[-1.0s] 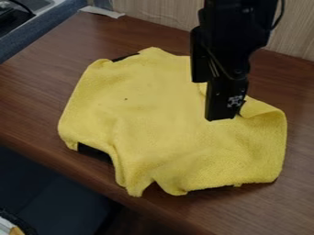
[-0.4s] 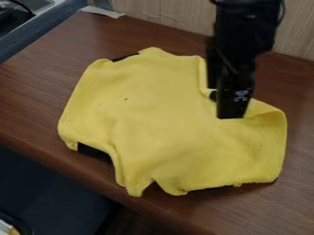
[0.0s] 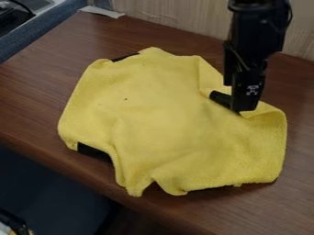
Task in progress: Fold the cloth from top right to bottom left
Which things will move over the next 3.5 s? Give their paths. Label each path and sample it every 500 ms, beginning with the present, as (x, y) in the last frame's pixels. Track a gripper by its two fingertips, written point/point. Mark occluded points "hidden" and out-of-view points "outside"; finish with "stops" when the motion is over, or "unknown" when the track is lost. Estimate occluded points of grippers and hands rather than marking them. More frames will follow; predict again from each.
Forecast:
yellow cloth: (169, 124) (169, 124) (169, 123) (170, 122) (172, 121) (170, 121) (157, 131) (152, 134)
black robot gripper: (243, 110)/(230, 85) (244, 113)/(235, 93) (244, 113)/(239, 103) (244, 107)/(240, 103) (235, 84)/(231, 80) (209, 75)/(205, 71) (161, 110)/(158, 106) (151, 138)/(148, 134)

